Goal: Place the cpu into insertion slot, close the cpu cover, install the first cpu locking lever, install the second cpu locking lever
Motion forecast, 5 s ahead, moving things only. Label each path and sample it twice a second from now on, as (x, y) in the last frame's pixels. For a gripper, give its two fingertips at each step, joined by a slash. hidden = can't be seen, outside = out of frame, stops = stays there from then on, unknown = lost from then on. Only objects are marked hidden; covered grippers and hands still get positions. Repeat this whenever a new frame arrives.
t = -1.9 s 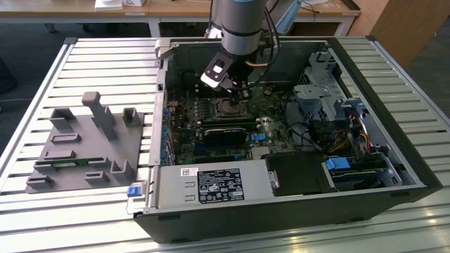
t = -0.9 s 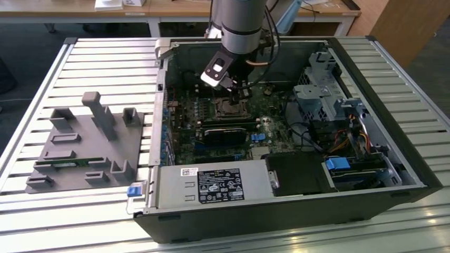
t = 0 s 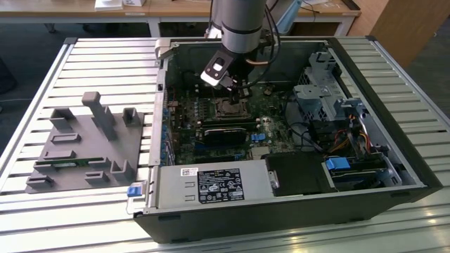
gripper: (234, 107)/(233, 107) (234, 106)/(234, 106) (234, 106)/(234, 106) (234, 106)/(234, 106) (234, 106)/(234, 106) (234, 104)/(234, 104) (234, 102)/(234, 102) (235, 98)/(234, 98) stops

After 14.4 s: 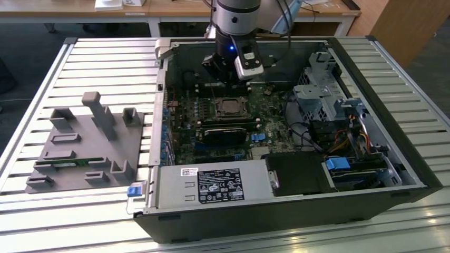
gripper: (228, 97)/(228, 97) (226, 98)/(226, 98) (226, 98)/(226, 98) (225, 98)/(225, 98) (223, 98)/(223, 98) (220, 98)/(220, 98) (220, 98)/(220, 98) (220, 98)/(220, 98) (219, 98)/(219, 98) (216, 98)/(216, 98) (215, 97)/(215, 97)

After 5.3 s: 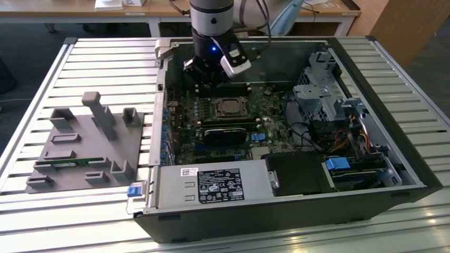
metal cpu locking lever: (213, 91) (213, 91) (213, 91) (213, 91) (213, 91) (213, 91) (214, 90) (217, 90) (223, 92) (227, 93) (227, 93)
gripper: (214, 97)/(213, 97) (210, 97)/(210, 97) (209, 96)/(209, 96) (207, 93)/(207, 93) (206, 91)/(206, 91) (206, 88)/(205, 88) (208, 88)/(208, 88) (215, 88)/(215, 88) (221, 88)/(221, 88) stops

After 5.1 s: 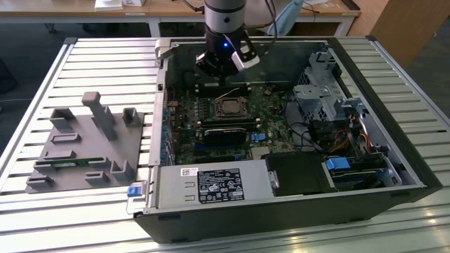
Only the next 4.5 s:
gripper: (221, 88)/(221, 89) (224, 90)/(224, 90) (225, 91)/(225, 91) (227, 91)/(227, 91) (229, 91)/(229, 91) (230, 92)/(230, 92) (231, 93)/(231, 93) (233, 94)/(233, 94) stops

